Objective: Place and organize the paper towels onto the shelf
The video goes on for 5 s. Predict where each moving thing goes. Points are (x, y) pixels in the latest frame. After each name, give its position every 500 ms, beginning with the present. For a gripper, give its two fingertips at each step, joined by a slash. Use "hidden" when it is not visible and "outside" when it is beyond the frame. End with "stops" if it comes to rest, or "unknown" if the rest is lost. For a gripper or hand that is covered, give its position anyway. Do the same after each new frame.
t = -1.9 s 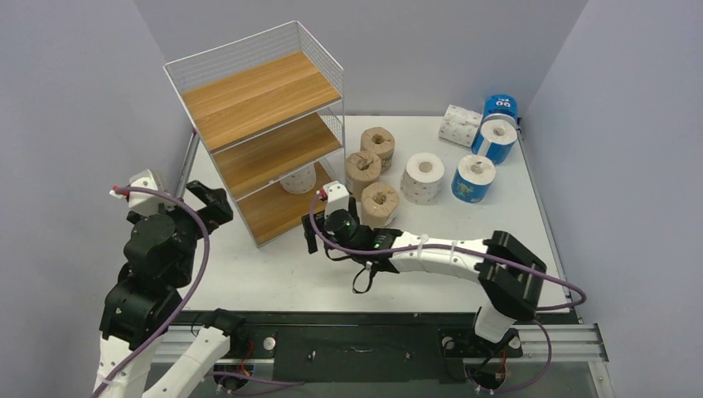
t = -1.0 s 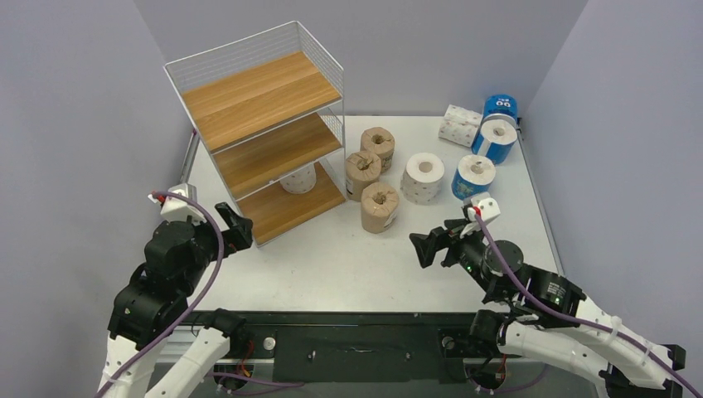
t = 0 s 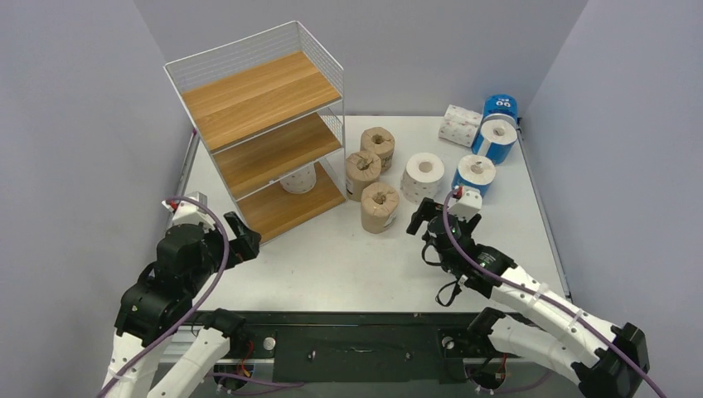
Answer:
brown paper-wrapped roll: (379, 207) (379, 207) (379, 207) (379, 207) (379, 207) (381, 210) (383, 210) (393, 184) (401, 135) (365, 116) (331, 104)
robot's left gripper: (227, 245)/(259, 235) (238, 243)/(269, 233) (243, 239)/(271, 229) (239, 236)/(263, 227) (233, 235)/(258, 226) (224, 235)/(249, 226) (224, 239)/(249, 229) (215, 237)/(240, 226) (192, 223)/(217, 210) (192, 192)/(218, 182) (180, 148)/(215, 154)
robot's right gripper: (413, 214)/(441, 224) (392, 198)/(418, 209) (384, 197)/(407, 206) (383, 196)/(402, 203) (383, 200)/(395, 204) (386, 201)/(397, 205) (388, 204)/(396, 207) (401, 188)/(407, 190) (419, 128)/(425, 130) (377, 113)/(385, 114) (344, 98)/(351, 99)

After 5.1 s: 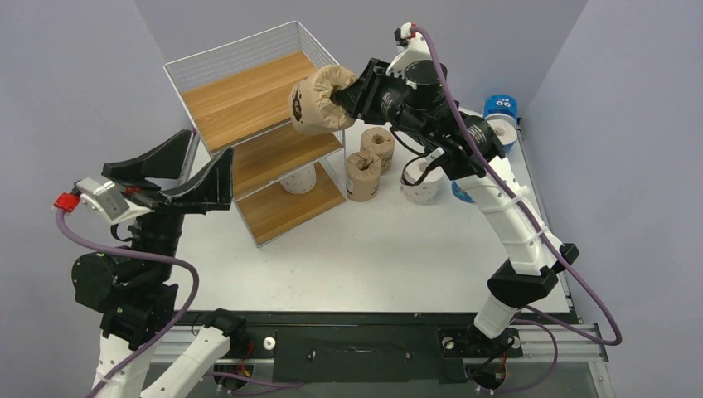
brown paper-wrapped roll: (323, 100) (302, 92) (302, 90) (304, 89) (304, 89) (304, 86) (304, 84) (294, 78) (287, 74) stops
robot's left gripper: (193, 129)/(231, 142) (245, 113)/(284, 137) (275, 116)/(312, 144) (282, 110)/(323, 133) (267, 107)/(311, 125) (281, 100)/(323, 118) (279, 93)/(323, 107) (276, 90)/(321, 101) (259, 81)/(305, 86) (255, 70)/(302, 74) (255, 82)/(299, 85)
robot's right gripper: (336, 95)/(344, 97) (317, 87)/(325, 90) (316, 85)/(324, 87) (317, 84)/(325, 87) (317, 83)/(325, 87) (317, 80)/(327, 84) (314, 76)/(330, 82) (319, 74)/(341, 83) (340, 72)/(361, 83) (377, 120)/(396, 129) (395, 166)/(413, 171)

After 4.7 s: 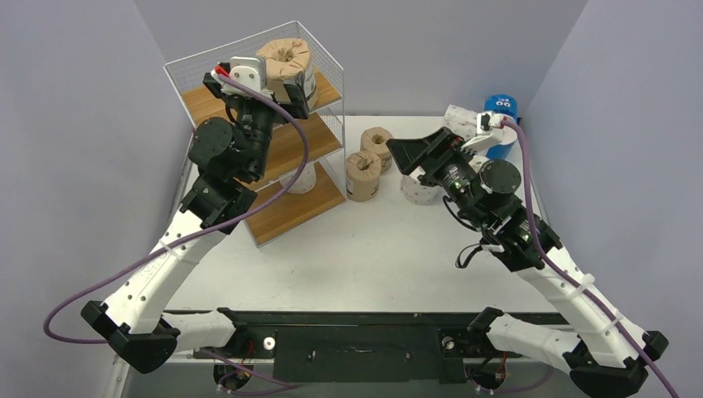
brown paper-wrapped roll: (287, 75) (287, 75) (283, 70) (276, 60) (282, 52) (282, 48) (282, 47) (280, 53) (277, 60) (277, 62) (279, 57)
robot's left gripper: (251, 68)/(298, 71) (259, 90)/(303, 93) (263, 90)/(305, 92) (257, 78)/(298, 79) (264, 70)/(304, 70) (266, 67)/(305, 67) (265, 66)/(305, 65) (262, 67)/(302, 67) (247, 60)/(290, 61) (250, 81)/(275, 81) (268, 87)/(291, 87)
robot's right gripper: (389, 140)/(407, 147) (392, 176)/(412, 181) (392, 185)/(411, 189) (393, 190)/(413, 195) (395, 191)/(415, 196) (395, 193)/(415, 198) stops

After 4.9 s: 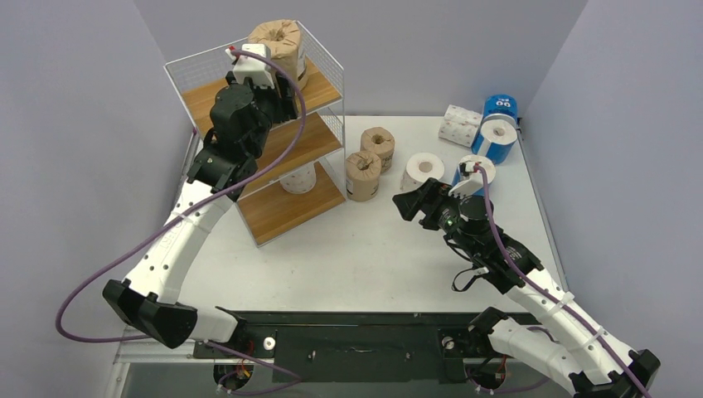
robot's left gripper: (268, 87)/(290, 87) (271, 78)/(294, 77) (271, 76)/(296, 76) (253, 78)/(293, 77) (229, 101)/(274, 102) (311, 170)/(350, 185) (338, 218)/(374, 228) (321, 250)/(353, 256) (314, 253)/(345, 259) (309, 248)/(338, 255) (300, 247)/(327, 252)
robot's right gripper: (395, 196)/(414, 202) (396, 197)/(417, 203) (396, 199)/(417, 205) (396, 199)/(417, 205) (405, 203)/(430, 213) (420, 205)/(445, 218) (429, 203)/(453, 218) (435, 180)/(455, 198) (426, 164)/(443, 179) (424, 169)/(439, 182) (427, 171)/(434, 178)

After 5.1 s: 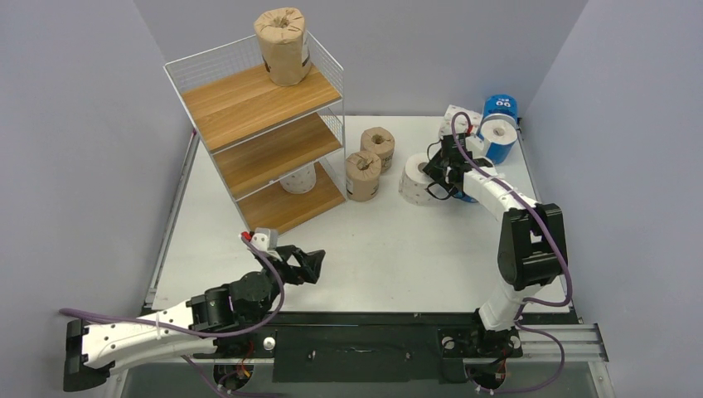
white dotted paper roll: (420, 179) (416, 198) (395, 221) (357, 227) (327, 219) (301, 210) (296, 205) stops
robot's left gripper: (296, 247)/(323, 251) (287, 249)/(314, 251) (272, 245)/(300, 245) (259, 243)/(287, 242) (253, 247)/(280, 244) (251, 249)/(279, 246) (252, 249)/(279, 246) (252, 250)/(280, 246) (253, 250)/(280, 246) (250, 250)/(277, 246) (245, 249)/(272, 244)
robot's right gripper: (427, 171)/(434, 178) (422, 187)/(430, 192) (403, 218)/(412, 220) (349, 218)/(358, 220) (318, 210)/(326, 212) (307, 202)/(315, 205) (300, 196)/(311, 200) (296, 196)/(313, 203) (311, 198)/(329, 203) (315, 212)/(325, 211) (309, 214)/(318, 213)

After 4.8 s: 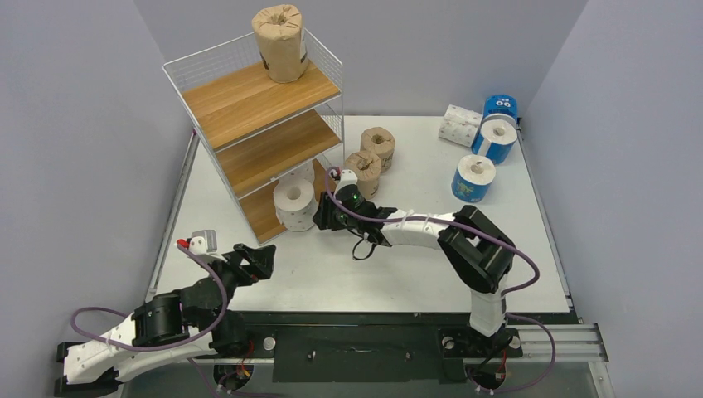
white dotted paper roll: (295, 204) (289, 200) (283, 196) (278, 194) (277, 194) (277, 194) (276, 193) (271, 191) (265, 190) stops
robot's right gripper: (313, 218)/(322, 217) (303, 213)/(313, 212) (294, 208)/(303, 208) (286, 208)/(295, 208) (280, 209)/(289, 210) (298, 202)/(299, 202) (293, 197)/(293, 197) (285, 197)/(285, 197) (277, 198)/(277, 198) (271, 202)/(271, 202) (288, 209)/(288, 209)

